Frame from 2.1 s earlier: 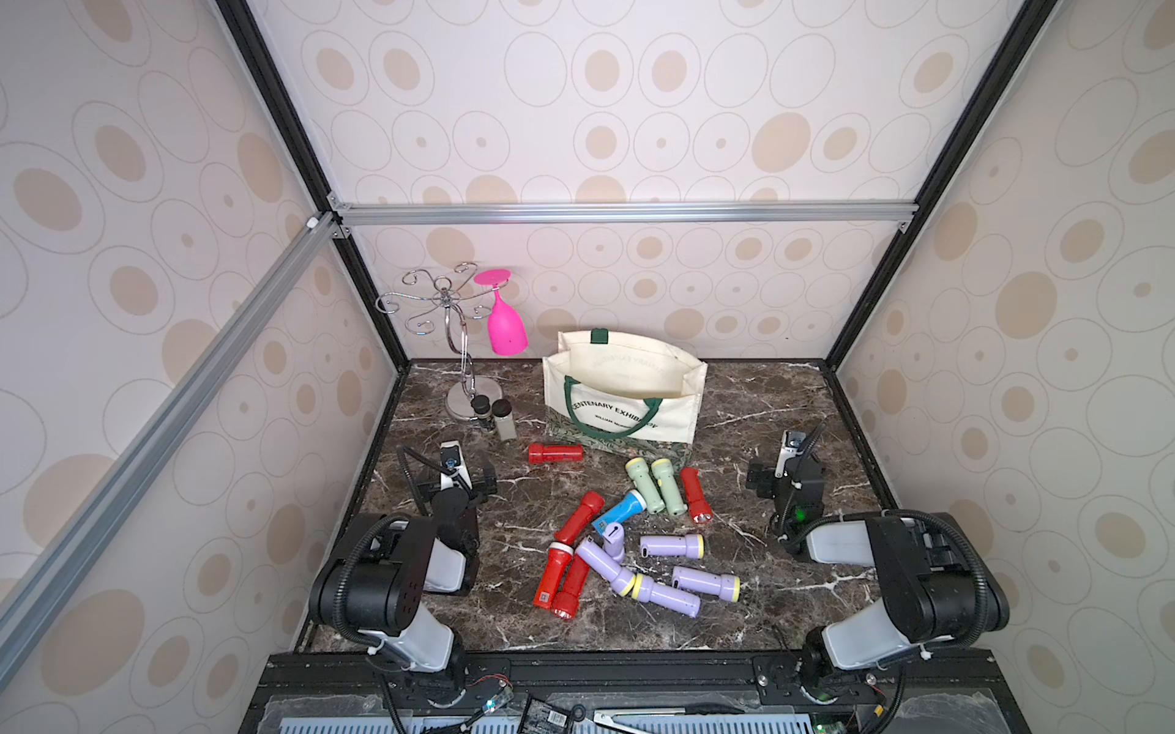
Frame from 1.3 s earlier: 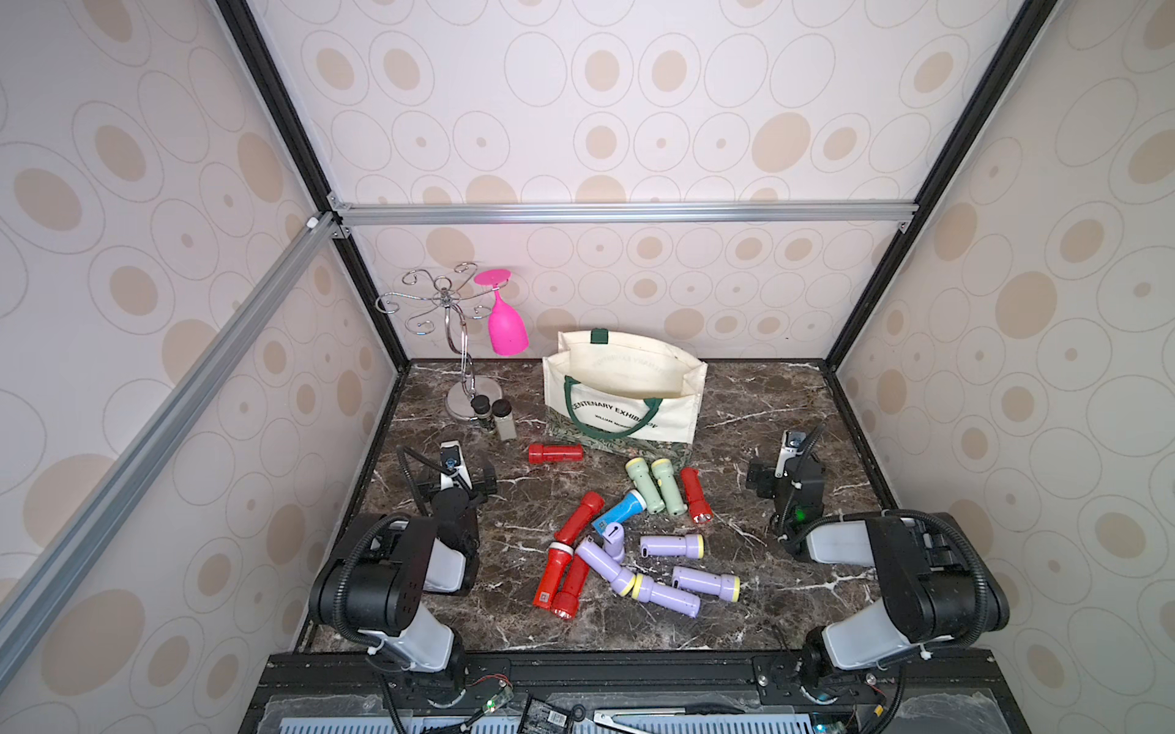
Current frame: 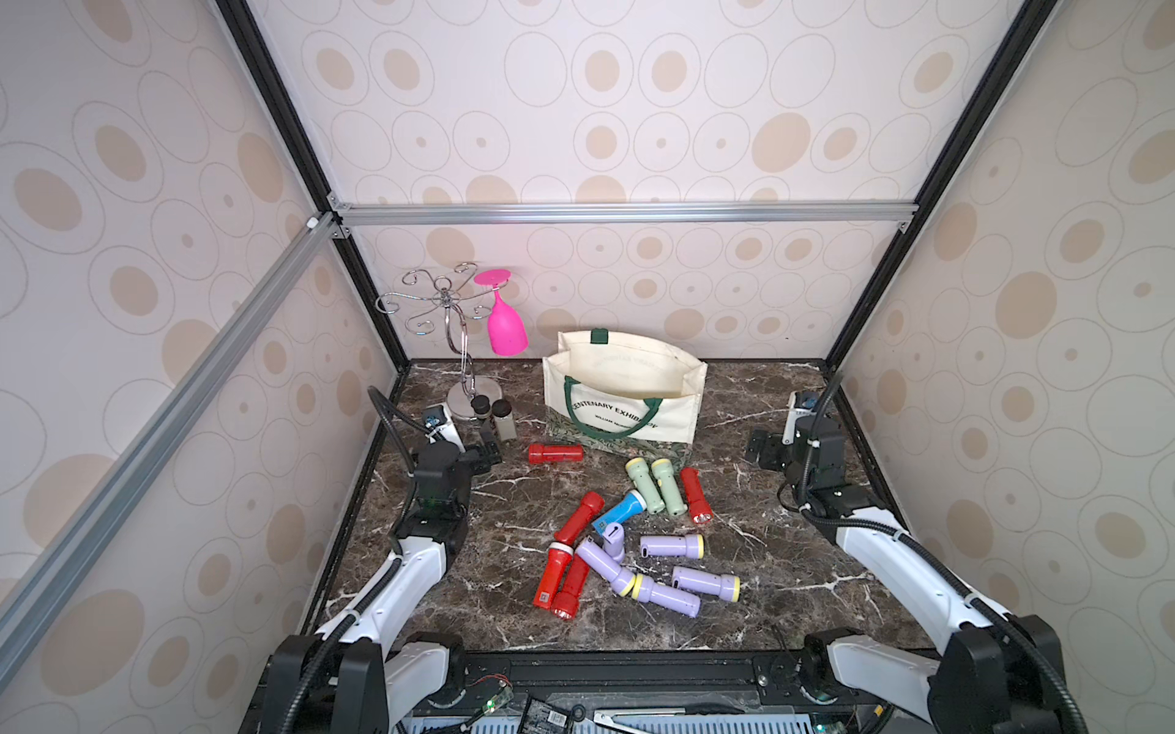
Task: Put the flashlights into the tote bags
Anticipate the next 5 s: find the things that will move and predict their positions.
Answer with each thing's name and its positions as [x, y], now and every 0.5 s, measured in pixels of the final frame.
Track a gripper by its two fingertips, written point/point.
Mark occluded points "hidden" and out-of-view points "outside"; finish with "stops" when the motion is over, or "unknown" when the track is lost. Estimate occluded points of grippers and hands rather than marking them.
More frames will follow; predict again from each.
purple flashlight: [613, 541] [613, 541] [613, 541] hidden hidden hidden hidden [648, 506] [656, 496] [662, 493] [668, 490]
left gripper: [497, 444]/[501, 462] [567, 473]/[565, 499] [630, 514]/[622, 544] [647, 524]/[638, 556] [639, 526]/[628, 557] [632, 530]/[619, 558] [633, 529]/[624, 549] [650, 495]/[641, 523] [657, 483]/[650, 512] [661, 478]/[658, 507] [664, 470]/[661, 502]
right gripper: [749, 439]/[745, 459] [732, 453]/[729, 480] [705, 487]/[705, 516] [698, 504]/[701, 531] [694, 504]/[698, 532] [690, 501]/[694, 530] [693, 507]/[697, 535] [709, 528]/[712, 560] [690, 515]/[690, 544] [675, 498]/[669, 525] [671, 487]/[663, 511]

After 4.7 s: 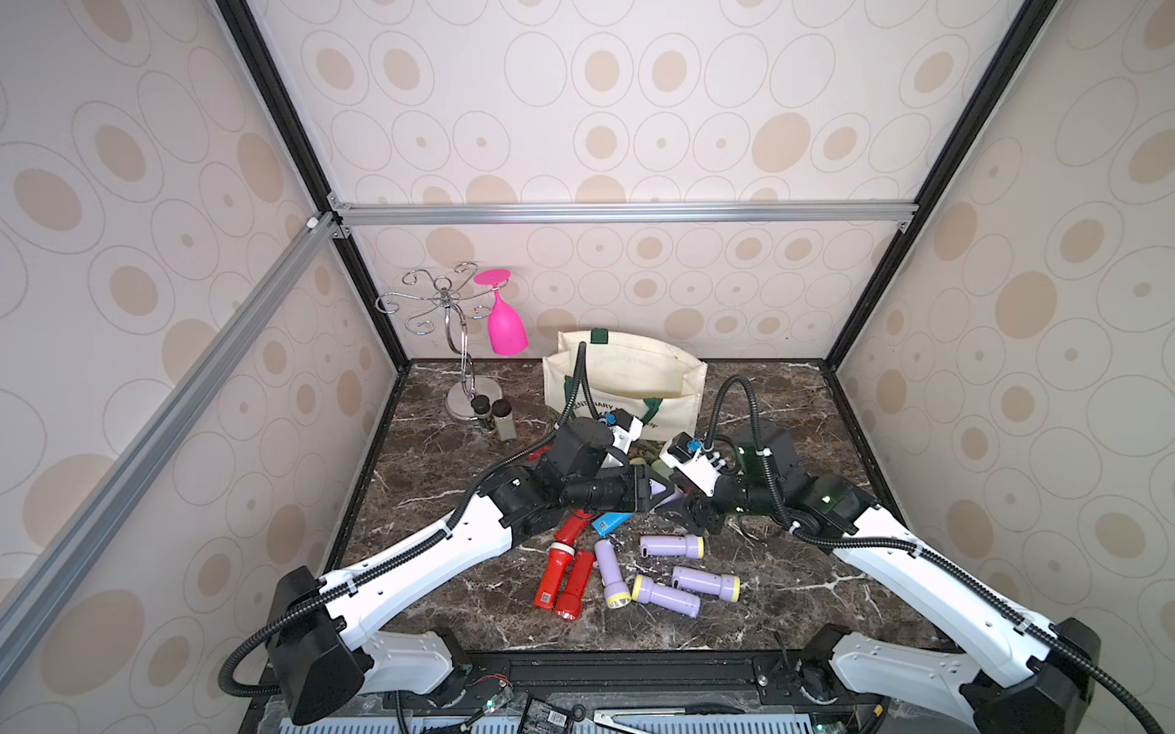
purple flashlight: [665, 492] [671, 488] [672, 468] [662, 426] [652, 384] [652, 369] [641, 382] hidden hidden hidden hidden
left gripper: [663, 475]/[661, 505] [665, 466]/[661, 499] [659, 465]/[654, 499] [642, 474]/[638, 508] [624, 484]/[622, 517] [611, 499]/[610, 534] [599, 506]/[599, 541] [596, 514]/[594, 549] [590, 526]/[587, 560] [577, 545]/[573, 577] [567, 560]/[560, 590]
right gripper: [668, 492]/[661, 517] [674, 484]/[664, 507] [673, 462]/[662, 483] [663, 420]/[651, 439] [652, 378]/[640, 396] [652, 363]/[639, 380] [641, 382]/[628, 396] [632, 383]/[631, 402] [623, 380]/[630, 403] [609, 374]/[617, 400] [600, 415]/[610, 443]

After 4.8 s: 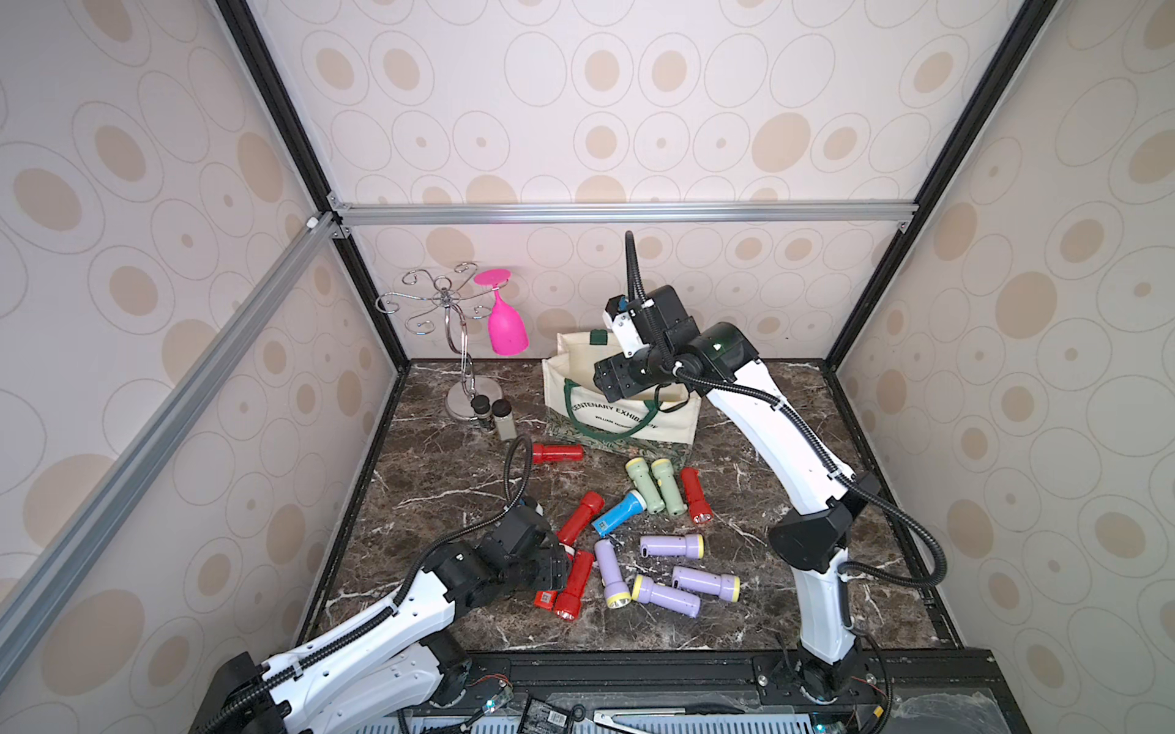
red flashlight with white rim: [553, 574] [553, 574] [553, 574] [554, 571] [562, 533] [570, 495] [579, 464] [589, 464] [608, 421] [624, 381] [632, 375]
left gripper: [567, 560]/[562, 589] [567, 562]/[558, 591] [569, 562]/[553, 591] [567, 567]/[553, 587] [570, 529]/[565, 551] [573, 491]/[578, 515] [574, 459]/[587, 486] [573, 452]/[587, 484] [568, 456]/[581, 487] [570, 466]/[579, 497] [574, 475]/[579, 507]
right gripper: [595, 374]/[604, 402] [608, 475]/[619, 505] [619, 503]/[626, 530] [615, 501]/[622, 528] [605, 493]/[611, 521] [594, 485]/[599, 514] [587, 479]/[590, 508] [592, 480]/[595, 506] [611, 435]/[609, 456] [627, 387]/[622, 406] [632, 378]/[629, 396]

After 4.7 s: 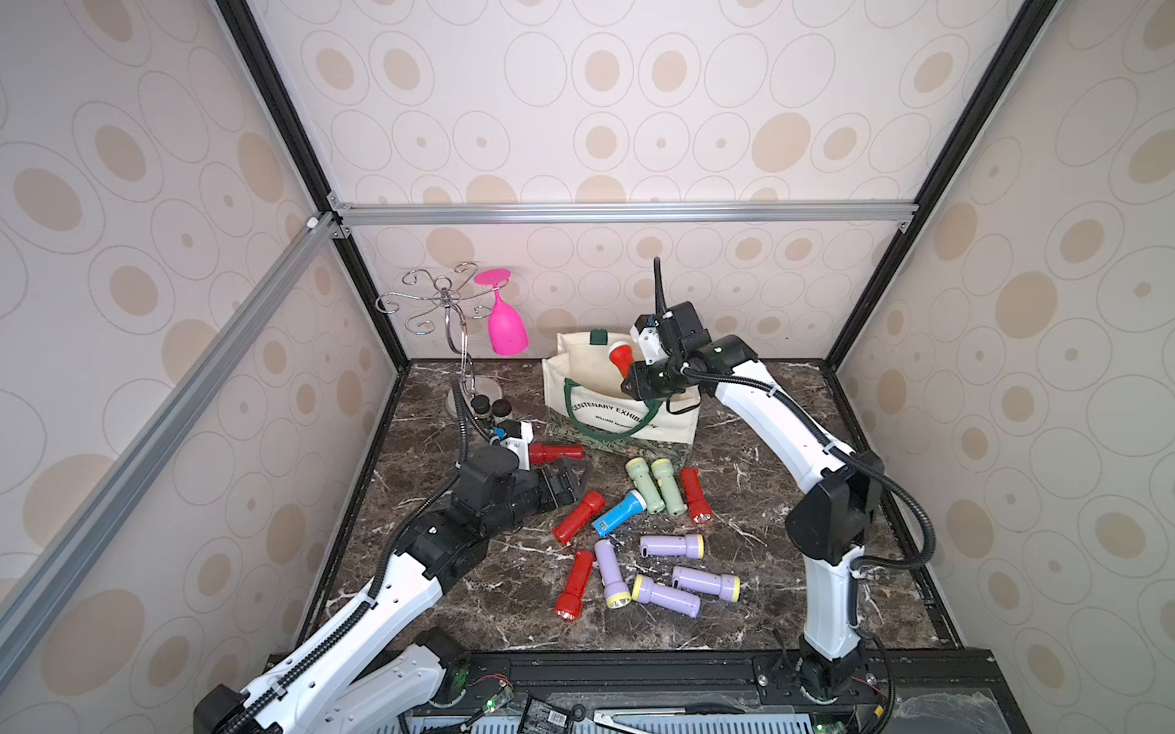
large red flashlight: [576, 585] [576, 585] [576, 585] [576, 585] [576, 585] [576, 585] [576, 585] [576, 585] [575, 585] [582, 565] [599, 530]
left gripper: [573, 470]/[580, 501] [574, 479]/[579, 512] [575, 488]/[578, 521] [572, 493]/[575, 524] [575, 511]/[576, 542] [580, 532]/[578, 563] [585, 554]/[580, 585] [592, 559]/[580, 586] [593, 566]/[577, 585] [596, 546]/[584, 567] [604, 512]/[600, 536]
right gripper: [630, 376]/[626, 395] [633, 379]/[631, 398] [633, 383]/[633, 403] [623, 384]/[628, 405] [625, 407]/[631, 430] [630, 435]/[638, 462] [636, 464]/[645, 493] [659, 489]/[665, 518] [651, 501]/[657, 530] [639, 505]/[646, 535] [626, 506]/[635, 538]

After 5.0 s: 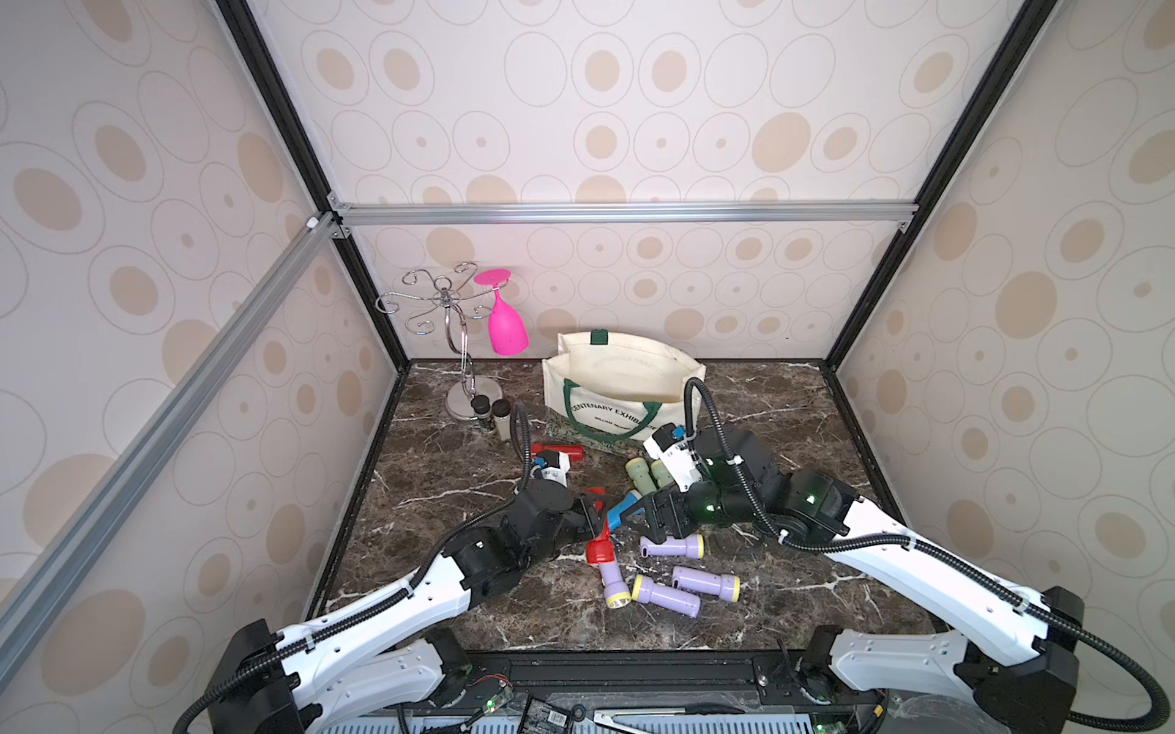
large red flashlight: [599, 530] [633, 492] [652, 481] [653, 478] [655, 476] [655, 473] [657, 468] [653, 417] [640, 358] [631, 355] [627, 376]
left gripper: [604, 512]/[600, 536] [626, 473]/[635, 497] [637, 464]/[648, 486] [640, 463]/[651, 485] [642, 461]/[653, 483] [640, 458]/[652, 483] [635, 450]/[648, 479] [612, 447]/[627, 477] [591, 447]/[606, 477] [584, 452]/[598, 482] [576, 464]/[588, 493]
right gripper: [626, 506]/[635, 538] [650, 490]/[657, 521] [657, 486]/[663, 517] [659, 485]/[663, 515] [661, 483]/[663, 512] [662, 483]/[663, 509] [666, 481]/[663, 505] [659, 433]/[653, 454] [644, 370]/[636, 390] [634, 362]/[627, 382] [632, 380]/[626, 398]

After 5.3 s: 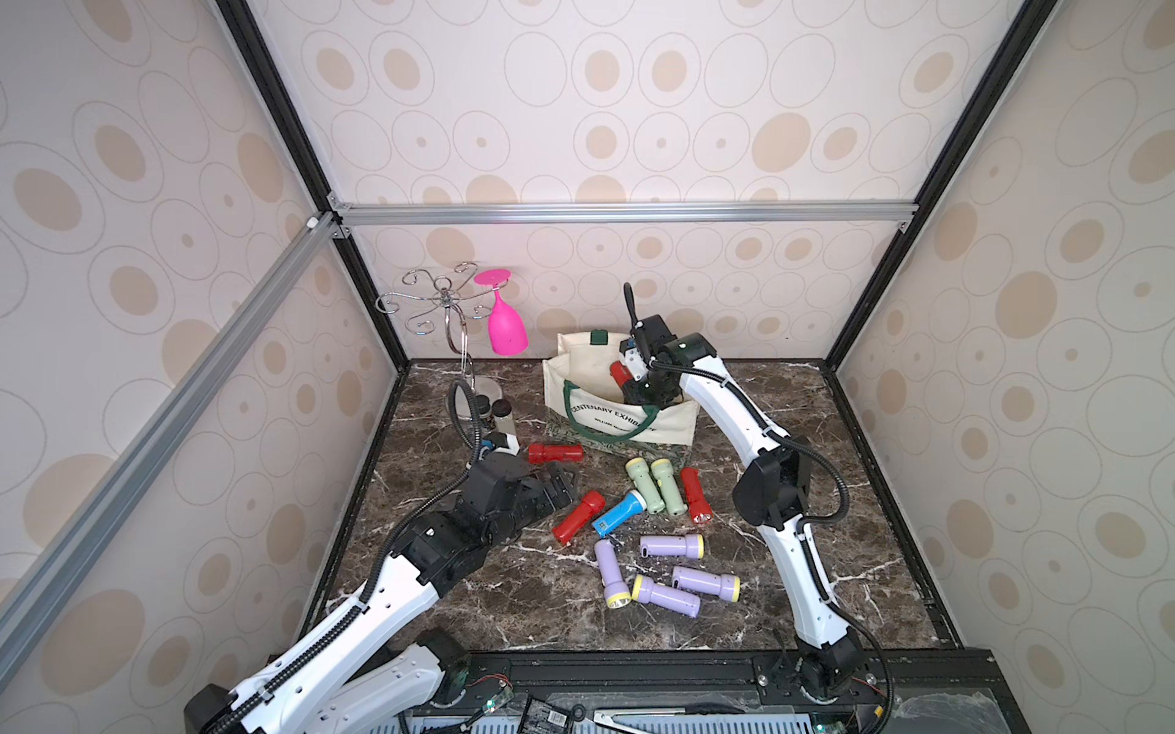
small red flashlight: [554, 453] [554, 453] [554, 453] [554, 453] [554, 453] [554, 453] [554, 453] [552, 458] [542, 480] [535, 495] [532, 503]
left gripper: [567, 472]/[578, 501] [567, 480]/[577, 510] [563, 472]/[569, 498] [558, 459]/[561, 481] [555, 451]/[555, 474] [552, 444]/[549, 467] [551, 443]/[546, 464] [549, 448]/[541, 466] [543, 469]/[531, 485] [542, 486]/[525, 497] [545, 505]/[525, 516]
right gripper: [632, 385]/[628, 404] [623, 371]/[629, 395] [627, 375]/[637, 401] [633, 386]/[644, 411] [632, 397]/[644, 422] [630, 408]/[643, 432] [630, 413]/[643, 436] [631, 410]/[644, 434] stops

